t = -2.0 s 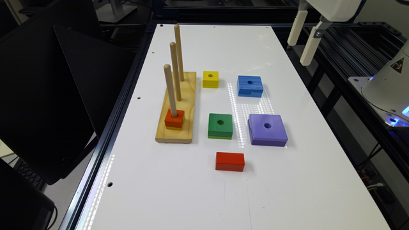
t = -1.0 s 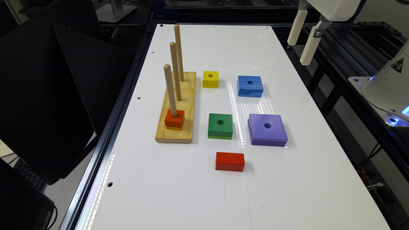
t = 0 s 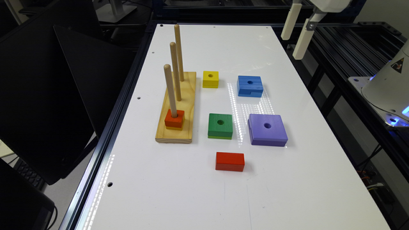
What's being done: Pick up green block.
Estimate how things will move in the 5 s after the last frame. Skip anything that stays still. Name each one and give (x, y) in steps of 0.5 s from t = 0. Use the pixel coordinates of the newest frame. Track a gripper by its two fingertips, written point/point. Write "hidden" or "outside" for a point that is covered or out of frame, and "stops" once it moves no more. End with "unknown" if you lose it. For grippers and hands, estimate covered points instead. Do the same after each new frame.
robot gripper: (285, 38)/(297, 58) (272, 42)/(283, 62) (259, 45)/(269, 66) (247, 48)/(254, 70) (246, 50)/(254, 72) (246, 52)/(254, 75) (242, 55)/(250, 79) (236, 59)/(244, 84) (233, 61)/(240, 87) (230, 65)/(237, 91) (226, 78)/(231, 105)

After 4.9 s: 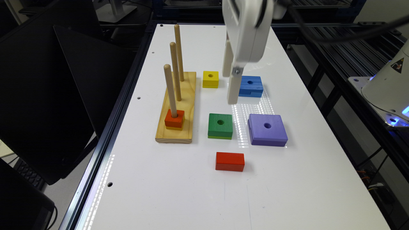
robot gripper: (226, 76)/(232, 103) (224, 86)/(229, 113) (221, 96)/(226, 124) (221, 105)/(225, 132) (220, 111)/(223, 139) (219, 114)/(222, 141) (219, 115)/(221, 143) (218, 117)/(220, 144) (217, 118)/(218, 143) (217, 119)/(218, 141) (217, 117)/(218, 139)

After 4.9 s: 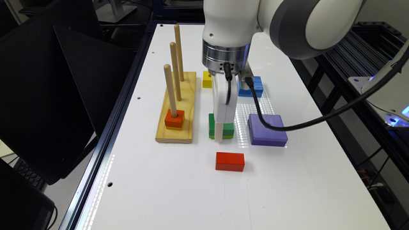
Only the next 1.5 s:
green block: (221, 126) (222, 116) (224, 100) (228, 81)
robot gripper: (217, 119)/(218, 141) (218, 109)/(219, 131) (220, 93)/(222, 116) (222, 75)/(225, 97)

